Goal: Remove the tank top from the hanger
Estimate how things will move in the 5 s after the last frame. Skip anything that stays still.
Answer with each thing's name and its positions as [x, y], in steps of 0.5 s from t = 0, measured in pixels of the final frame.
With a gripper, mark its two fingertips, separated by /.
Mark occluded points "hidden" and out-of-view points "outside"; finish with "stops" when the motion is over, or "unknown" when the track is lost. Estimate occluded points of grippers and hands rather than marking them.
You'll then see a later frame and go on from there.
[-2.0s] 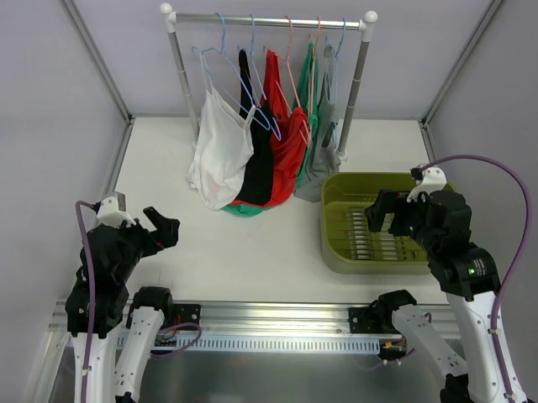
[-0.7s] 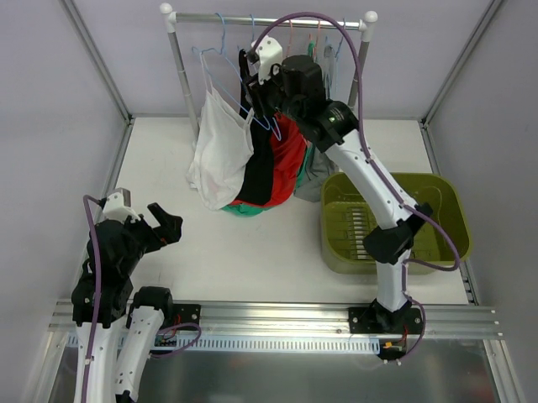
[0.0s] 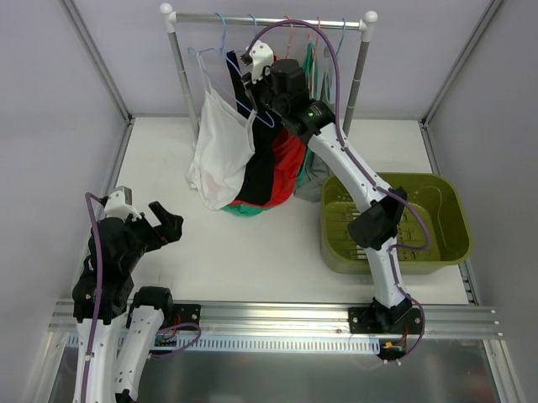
white tank top: [220, 151] [220, 149] [224, 148] [246, 165] [277, 192] [272, 210] [272, 210] [269, 211] [267, 213] [267, 213] [260, 213]
blue wire hanger: [230, 76] [228, 73] [235, 70] [267, 102] [293, 140] [288, 158] [287, 159] [284, 163] [285, 168] [288, 170] [288, 191]
robot's left gripper: [152, 225]/[181, 216] [152, 225]/[181, 216] [151, 225]/[180, 216] [165, 214]/[192, 212] [182, 145]/[201, 156] [231, 148]/[238, 153] [225, 140]/[230, 142] [225, 140]/[225, 140] [213, 143]/[213, 143] [219, 145]/[220, 145] [189, 140]/[189, 140]
robot's right gripper: [248, 92]/[252, 90] [243, 91]/[243, 91] [254, 84]/[254, 84] [301, 120]/[301, 120] [332, 171]/[332, 171] [323, 183]/[323, 183] [321, 184]/[321, 184] [318, 187]/[318, 187] [318, 192]/[318, 192] [324, 194]/[324, 194] [329, 214]/[329, 214]

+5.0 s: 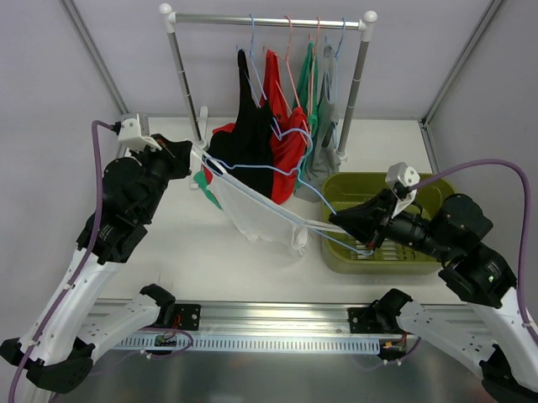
white tank top: [259, 213] [276, 230] [277, 225] [277, 222] [278, 237] [278, 237] [278, 237] [278, 237] [278, 237] [279, 237] [287, 240]
blue wire hanger: [288, 192] [286, 158] [265, 106] [244, 73] [234, 74] [248, 92] [238, 67] [229, 68] [224, 74] stops
robot's left gripper: [190, 141]/[190, 140] [237, 164]/[237, 164] [258, 211]/[258, 211] [250, 234]/[250, 234] [223, 237]/[245, 240] [178, 220]/[207, 224] [166, 230]/[196, 231] [167, 230]/[198, 231] [196, 221]/[225, 222] [256, 220]/[283, 227] [282, 243]/[283, 243]
robot's right gripper: [330, 215]/[330, 215] [326, 193]/[326, 193] [280, 142]/[280, 142] [275, 123]/[275, 123] [264, 114]/[264, 114] [262, 114]/[262, 114] [246, 78]/[246, 78] [240, 91]/[241, 91] [261, 117]/[294, 103] [375, 202]/[404, 187] [371, 218]/[400, 204]

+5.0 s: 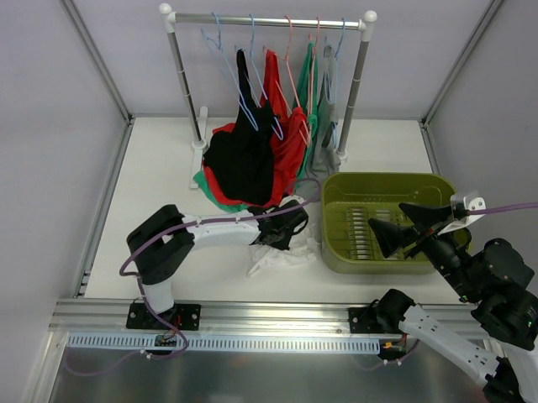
white tank top: [287, 240] [284, 187] [366, 171] [364, 223] [364, 228] stops
black tank top: [244, 153] [244, 153] [244, 153] [244, 153] [244, 153] [244, 152] [243, 150] [240, 148] [235, 155] [227, 176] [229, 189]
blue wire hanger: [258, 82] [258, 82] [258, 82] [258, 82] [258, 82] [260, 82] [261, 79] [252, 78] [244, 115] [238, 176] [243, 204]
robot's left gripper: [282, 243]/[283, 243] [282, 181]/[283, 181] [351, 153]/[382, 169] [301, 130]/[339, 143] [252, 86]/[275, 85] [257, 85]/[273, 85] [263, 87]/[264, 87] [245, 73]/[246, 73] [236, 124]/[237, 124] [207, 215]/[207, 215] [216, 229]/[217, 229]
robot's right gripper: [371, 218]/[400, 204] [380, 214]/[412, 206] [428, 215]/[456, 218] [412, 209]/[443, 212] [368, 204]/[401, 201] [362, 209]/[393, 204] [356, 210]/[386, 205] [355, 209]/[386, 204] [348, 209]/[378, 200] [290, 200]/[310, 178] [284, 182]/[291, 174]

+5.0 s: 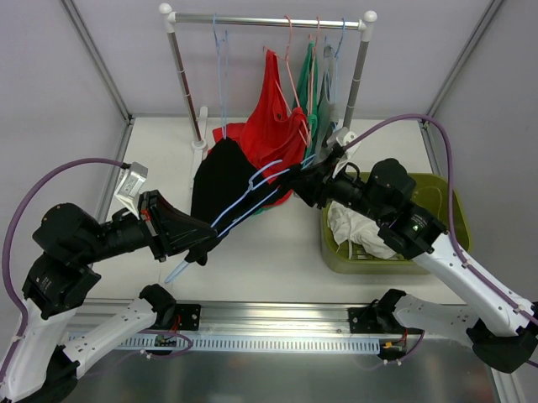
black tank top: [229, 190] [235, 191] [248, 196] [257, 209] [263, 231] [270, 263] [266, 269] stops
blue wire hanger: [244, 206] [244, 207] [252, 187] [276, 128] [280, 93] [271, 87] [249, 94] [239, 105] [240, 85] [235, 78] [236, 75]
robot's left gripper: [217, 229]/[217, 229] [217, 230]/[217, 230] [189, 249]/[189, 250] [230, 183]/[230, 184] [229, 145]/[229, 146] [246, 141]/[246, 142] [227, 125]/[227, 125] [238, 120]/[239, 120] [238, 75]/[239, 75] [232, 92]/[236, 90] [197, 88]/[222, 75]
robot's right gripper: [286, 180]/[291, 174] [316, 159]/[316, 159] [317, 158]/[317, 158] [316, 214]/[316, 214] [351, 280]/[351, 280] [316, 250]/[316, 250] [268, 260]/[281, 245] [268, 252]/[283, 237] [275, 254]/[290, 239] [278, 252]/[295, 236] [263, 254]/[282, 240]

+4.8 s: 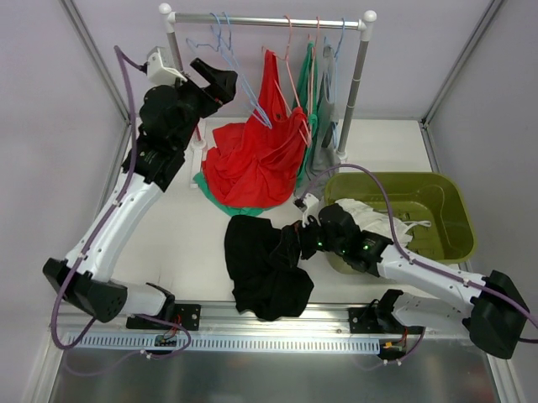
black tank top: [266, 269] [266, 269] [265, 269] [275, 201] [392, 195] [381, 225] stops
red tank top: [261, 154] [261, 154] [261, 154] [261, 154] [261, 154] [261, 154] [261, 154] [261, 154] [255, 152] [244, 153] [217, 169]
pink wire hanger: [288, 86] [288, 86] [288, 86] [288, 86] [288, 86] [288, 86] [288, 86] [288, 86] [280, 83] [257, 87] [205, 135]
robot's left gripper: [210, 87]/[234, 72] [162, 139]/[187, 141] [158, 216]/[187, 219] [152, 228]/[182, 229] [157, 228]/[186, 229] [167, 214]/[195, 217] [253, 100]/[285, 99] [283, 96]/[301, 93] [287, 86]/[288, 86] [262, 76]/[263, 76] [213, 145]/[214, 146]
robot's right gripper: [270, 256]/[288, 242] [250, 271]/[270, 251] [256, 275]/[257, 274] [282, 190]/[283, 189] [404, 176]/[406, 176] [376, 200]/[412, 204] [362, 204]/[394, 207] [345, 229]/[371, 224] [341, 232]/[366, 225] [339, 229]/[364, 222] [319, 223]/[335, 206]

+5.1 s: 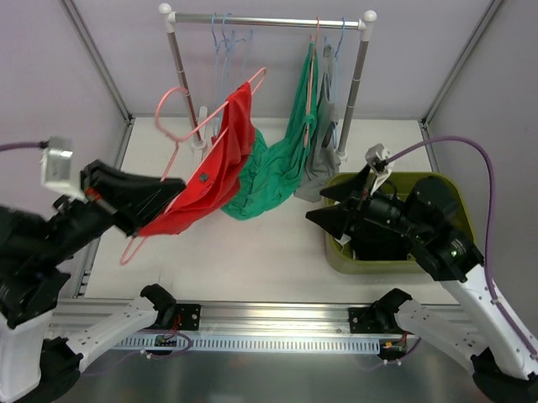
red tank top: [208, 175] [220, 203] [231, 203] [237, 202] [238, 209] [233, 218] [232, 225] stops
pink wire hanger: [188, 153] [215, 199] [229, 210] [238, 215] [249, 185] [289, 140] [276, 118] [257, 98] [244, 77] stops
robot's left gripper: [186, 179]/[186, 179] [213, 224]/[213, 225] [220, 228]/[220, 229] [226, 241]/[226, 241] [228, 221]/[228, 222] [275, 172]/[275, 173] [265, 155]/[265, 156] [261, 101]/[261, 101] [252, 81]/[252, 81] [245, 82]/[245, 82] [238, 89]/[259, 79]
robot's right gripper: [307, 213]/[321, 192] [257, 195]/[274, 172] [275, 171]/[275, 171] [331, 156]/[331, 156] [309, 191]/[309, 191] [272, 245]/[272, 245] [252, 267]/[269, 256] [267, 250]/[288, 236] [287, 250]/[308, 238] [285, 252]/[307, 240] [274, 257]/[296, 242]

